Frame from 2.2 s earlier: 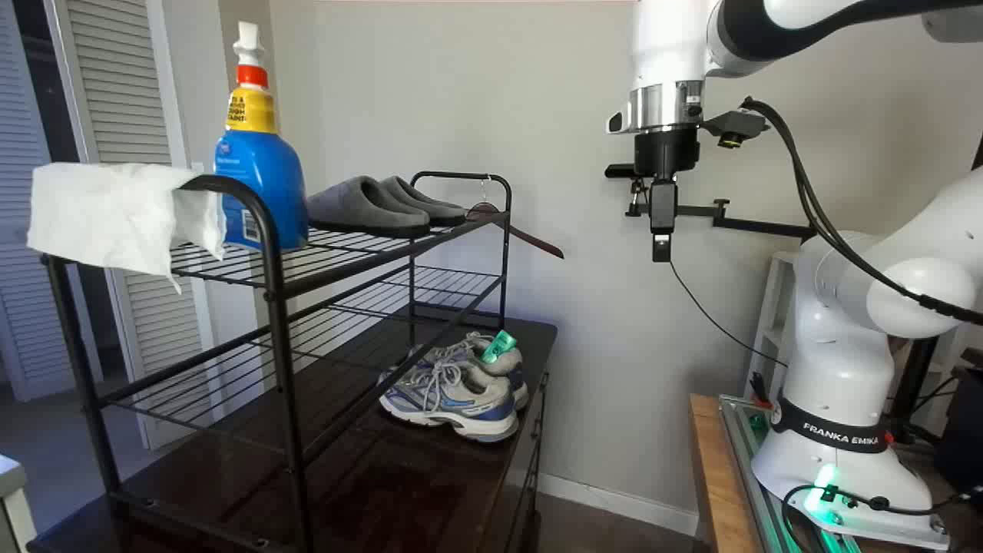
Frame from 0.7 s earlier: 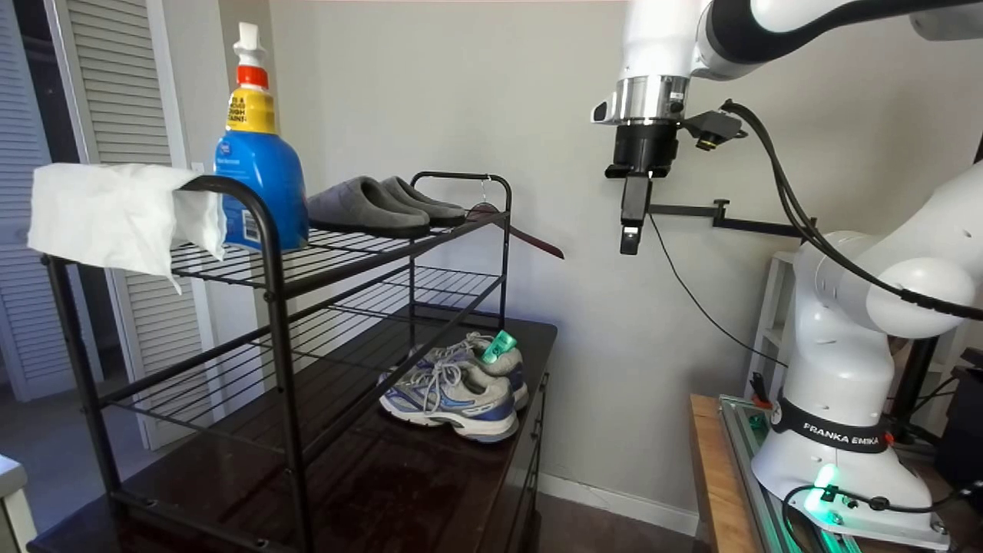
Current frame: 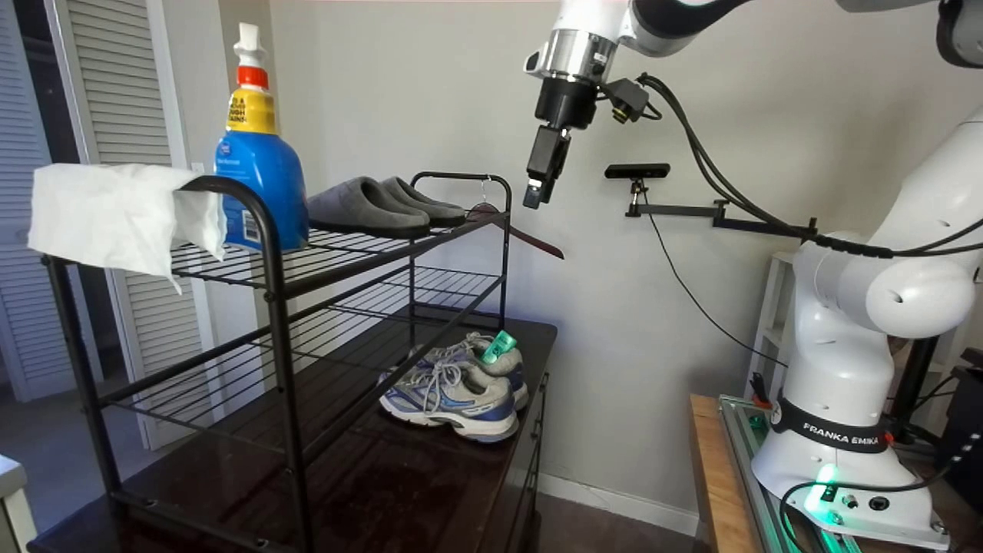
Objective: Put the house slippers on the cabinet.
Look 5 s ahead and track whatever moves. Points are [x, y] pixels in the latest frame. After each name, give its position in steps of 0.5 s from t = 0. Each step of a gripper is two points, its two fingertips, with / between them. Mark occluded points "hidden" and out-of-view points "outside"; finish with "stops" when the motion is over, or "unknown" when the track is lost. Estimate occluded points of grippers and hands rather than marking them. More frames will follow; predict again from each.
gripper: [541, 201]/[529, 206] [479, 185]/[459, 189] [462, 184]/[439, 188] [437, 177]/[406, 183] [420, 185]/[388, 194] [409, 187]/[377, 195] [405, 186]/[379, 195] [406, 187]/[380, 196] [404, 196]/[380, 207] [392, 204]/[367, 214] [383, 205]/[361, 212]

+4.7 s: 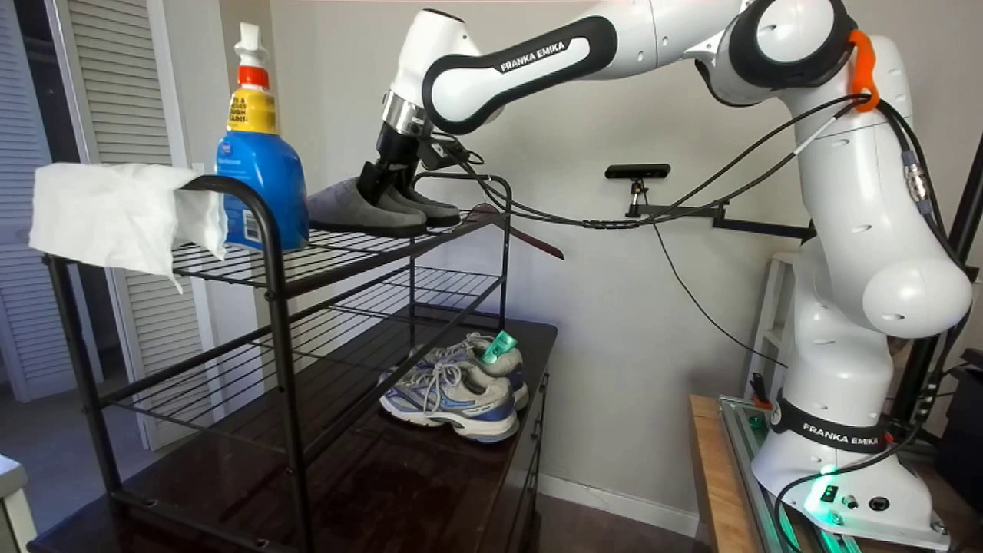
gray house slipper: [363, 210] [361, 208] [364, 206] [389, 186] [440, 189] [492, 194] [519, 194] [529, 195] [563, 209] [571, 227] [568, 245]
gray house slipper: [399, 204] [392, 204] [392, 203] [416, 181] [460, 184] [504, 187] [529, 189] [537, 190] [568, 203] [574, 221] [571, 238]
gripper: [390, 204]/[364, 214] [379, 207]/[361, 212] [375, 210]/[370, 211] [398, 189]/[395, 189] [446, 177]/[444, 178] [493, 194]/[492, 195] [523, 198]/[522, 199] [527, 197]/[526, 199] [564, 208]/[563, 209] [575, 225]/[574, 226] [567, 246]/[566, 247]

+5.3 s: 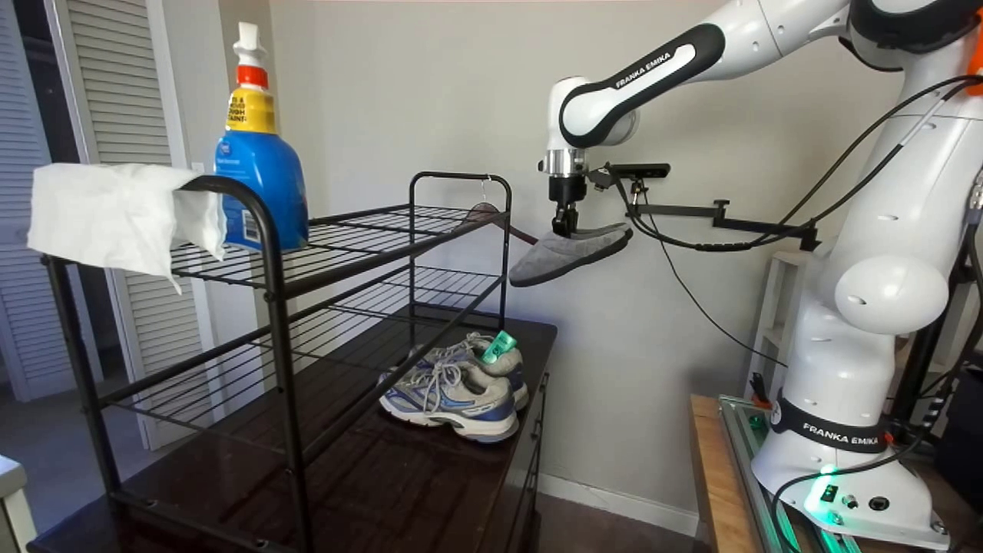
gray house slipper: [567, 257] [570, 280] [573, 304] [569, 321] [553, 325] [541, 327] [535, 330] [522, 334] [511, 332] [502, 335] [496, 338]
gray house slipper: [571, 249] [575, 272] [579, 295] [578, 312] [564, 317] [553, 319] [547, 322] [536, 325] [524, 324] [516, 326] [510, 328]
gripper: [566, 256]/[564, 257] [566, 262]/[565, 263] [576, 304]/[575, 305] [572, 321]/[571, 322] [555, 327]/[554, 328] [540, 328]/[539, 329] [540, 331]/[538, 332] [525, 335]/[524, 335] [512, 329]/[510, 330] [504, 331]/[502, 332] [498, 332]/[496, 333]

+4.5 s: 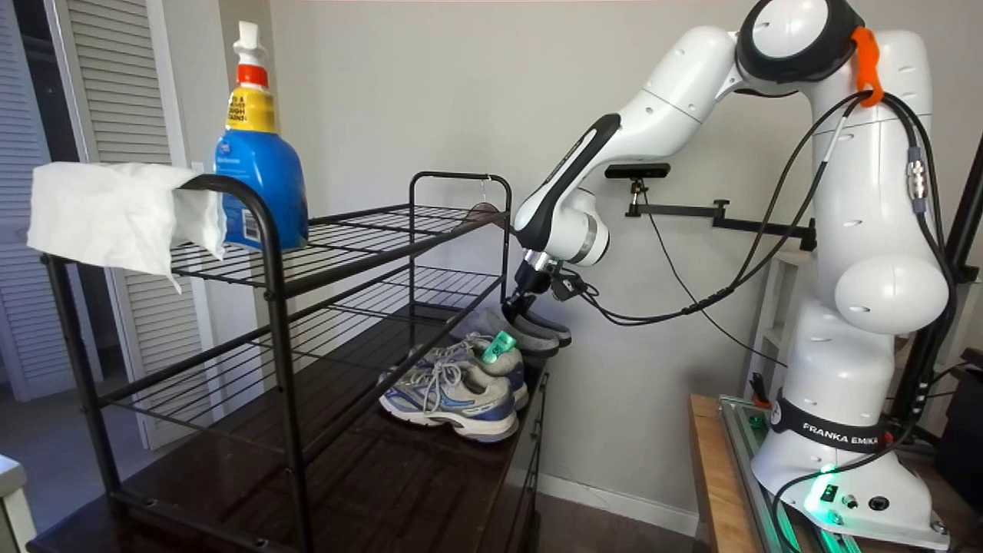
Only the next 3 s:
gripper: [505, 331]/[503, 332] [498, 332]/[496, 333] [494, 336]/[492, 337] [493, 339]/[491, 340] [496, 341]/[491, 343] [512, 341]/[499, 349] [533, 333]/[522, 342]

